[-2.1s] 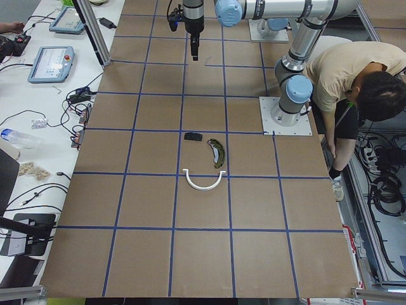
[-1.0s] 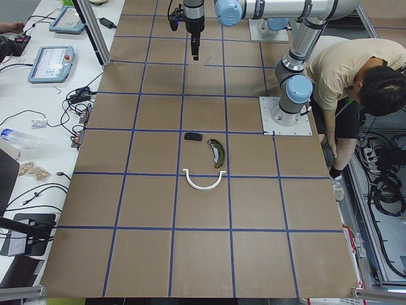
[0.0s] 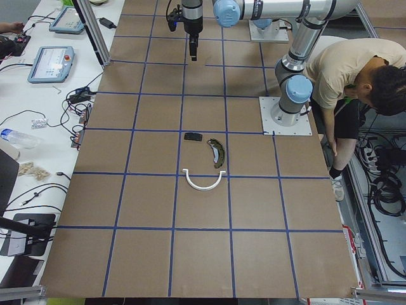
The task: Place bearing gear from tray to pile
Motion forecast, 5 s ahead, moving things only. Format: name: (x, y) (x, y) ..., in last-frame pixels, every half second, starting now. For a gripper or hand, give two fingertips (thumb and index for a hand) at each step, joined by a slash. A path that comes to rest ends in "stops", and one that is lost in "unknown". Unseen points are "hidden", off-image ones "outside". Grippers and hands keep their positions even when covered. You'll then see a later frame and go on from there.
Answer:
hand on the left: (335, 149)/(336, 156) (334, 145)/(332, 152) (333, 142)/(329, 148) (331, 139)/(325, 144) (327, 137)/(323, 143) (323, 136)/(320, 141) (322, 135)/(319, 140) (322, 135)/(319, 140) (322, 135)/(319, 140) (322, 134)/(319, 139) (331, 117)/(331, 122)
hand on the right: (346, 93)/(347, 98) (347, 94)/(347, 99) (347, 95)/(347, 100) (347, 94)/(347, 100) (345, 91)/(345, 97) (343, 87)/(343, 94) (343, 86)/(342, 92) stops

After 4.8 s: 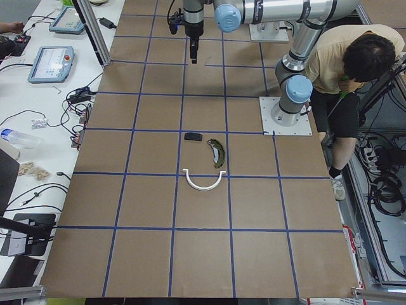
small black bearing gear: hidden hidden hidden (182, 48) (183, 58) (184, 65) hidden (185, 65) stops
hand on the left: (322, 133)/(319, 139) (343, 94)/(348, 98) (356, 77)/(363, 81) (365, 66)/(374, 70) (367, 66)/(376, 70) (368, 66)/(376, 71) (367, 71)/(371, 80) (361, 76)/(364, 86) (353, 73)/(355, 83) (347, 74)/(348, 84) (342, 79)/(342, 89)
robot's left gripper: (195, 64)/(196, 51) (194, 64)/(196, 51) (194, 65)/(196, 52) (193, 66)/(195, 53) (192, 68)/(194, 55) (191, 71)/(192, 58) (180, 69)/(182, 57) (177, 64)/(181, 54) (178, 68)/(182, 58) (181, 70)/(185, 61) (182, 70)/(186, 62)
robot's right gripper: outside outside (179, 27)/(179, 25) (184, 55)/(184, 53) (184, 62)/(185, 59) (176, 50)/(178, 43) (173, 26)/(172, 18) (179, 2)/outside outside outside outside

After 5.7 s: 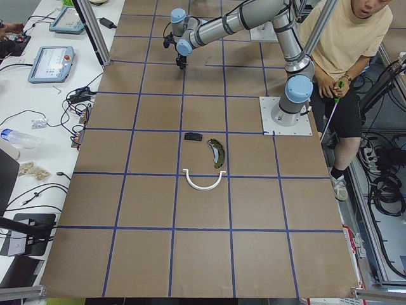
small black bearing gear: (184, 65) (183, 64) (174, 59) (173, 77) (173, 101) (174, 123) (184, 134) (192, 144) (195, 147) stops
small black bearing gear: hidden hidden hidden hidden hidden hidden hidden (189, 19) (197, 47) (201, 56) (205, 64)
hand on the left: (336, 85)/(334, 97) (338, 84)/(339, 94) (339, 83)/(339, 93) (338, 84)/(338, 93) (336, 84)/(336, 94) (335, 85)/(335, 94) (334, 85)/(334, 95) (334, 87)/(333, 96) (333, 92)/(334, 101) (332, 95)/(333, 105) (331, 98)/(332, 108)
hand on the right: (338, 83)/(334, 93) (354, 86)/(357, 90) (354, 77)/(353, 82) (354, 77)/(353, 83) (355, 79)/(354, 85) (356, 80)/(356, 86) (356, 72)/(357, 78) (356, 66)/(358, 73) (350, 76)/(354, 83) (331, 81)/(331, 89) (316, 85)/(312, 95)
robot's left gripper: (182, 70)/(185, 63) (183, 68)/(184, 65) (176, 62)/(177, 60) (165, 70)/(166, 68) (163, 99)/(163, 96) (175, 126)/(176, 122) (186, 142)/(186, 139) (195, 147)/(195, 143) (195, 149)/(195, 145) (195, 151)/(195, 143) (184, 143)/(185, 128)
robot's right gripper: outside outside outside outside outside outside (186, 5)/(183, 3) (188, 34)/(186, 31) (194, 53)/(193, 51) (194, 57)/(193, 54) (192, 55)/(188, 47)

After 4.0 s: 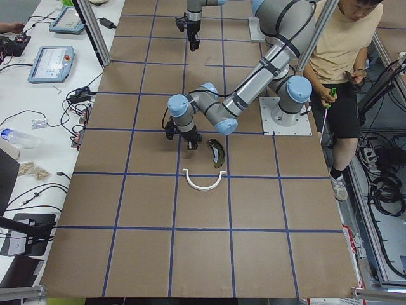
small black bearing gear: (197, 46) (201, 55) (205, 64) (204, 64) (203, 65) stops
hand on the left: (333, 91)/(334, 101) (332, 95)/(333, 105) (331, 98)/(332, 108) (331, 96)/(333, 106) (331, 94)/(333, 104) (329, 92)/(330, 101) (324, 91)/(322, 98) (322, 90)/(317, 97) stops
hand on the right: (351, 76)/(355, 83) (332, 81)/(332, 89) (315, 85)/(312, 95) (317, 86)/(313, 96) (319, 88)/(315, 97) (319, 88)/(315, 98) (317, 89)/(312, 99) stops
operator's left hand: (19, 32)/(24, 27) (19, 32)/(24, 27) (19, 32)/(24, 27) (19, 32)/(24, 28) (18, 32)/(23, 29) (17, 33)/(22, 30) (14, 36)/(20, 32) (11, 38)/(17, 35) (7, 41)/(12, 37) stops
robot's left gripper: (195, 149)/(195, 145) (195, 150)/(195, 143) (185, 145)/(186, 130) (174, 113)/(176, 100) (177, 87)/(181, 76) (186, 71)/(189, 60) (193, 68)/(196, 57) (198, 71)/(201, 61) (199, 72)/(201, 63) (200, 72)/(202, 64) (200, 69)/(201, 67)
robot's right gripper: (194, 53)/(192, 50) (194, 57)/(193, 54) (193, 56)/(189, 48) (183, 29)/(180, 19) outside outside stops

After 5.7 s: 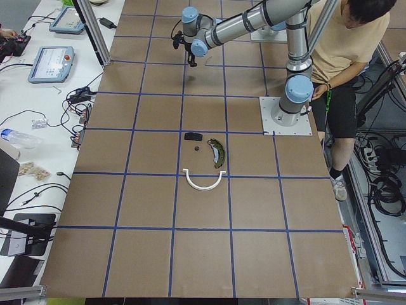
small black bearing gear: (194, 65) (187, 89) (180, 114) (182, 128) (187, 140) (191, 151) (193, 152) (194, 152) stops
robot's left gripper: (192, 67)/(193, 65) (176, 83)/(176, 81) (176, 117)/(176, 114) (187, 141)/(187, 138) (191, 148)/(191, 145) (192, 151)/(192, 148) (193, 153)/(193, 150) (194, 153)/(194, 150) (195, 153)/(195, 150) (194, 155)/(194, 148) (186, 154)/(186, 140)

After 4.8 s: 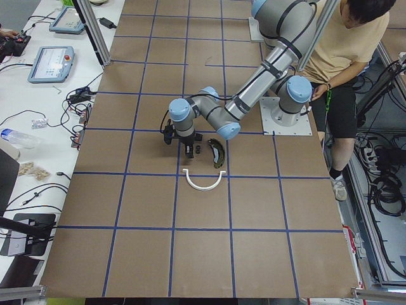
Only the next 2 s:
robot's left gripper: (190, 157)/(190, 144) (181, 142)/(181, 127) (175, 106)/(175, 92) (179, 71)/(181, 58) (188, 60)/(189, 47)

